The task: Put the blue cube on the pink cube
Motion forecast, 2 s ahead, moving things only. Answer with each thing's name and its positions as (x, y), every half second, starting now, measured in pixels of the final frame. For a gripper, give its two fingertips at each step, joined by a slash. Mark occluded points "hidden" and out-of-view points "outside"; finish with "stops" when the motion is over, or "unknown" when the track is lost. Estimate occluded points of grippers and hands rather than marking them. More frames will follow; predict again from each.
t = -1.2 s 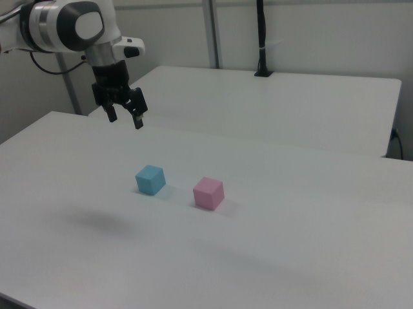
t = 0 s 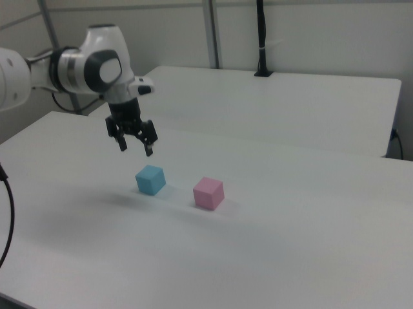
blue cube: (150, 180) (156, 174) (161, 168) (174, 166) (205, 174)
gripper: (150, 154)/(126, 150) (159, 179)/(137, 175) (155, 186)/(141, 183) (185, 169)/(170, 166) (215, 180)/(197, 178)

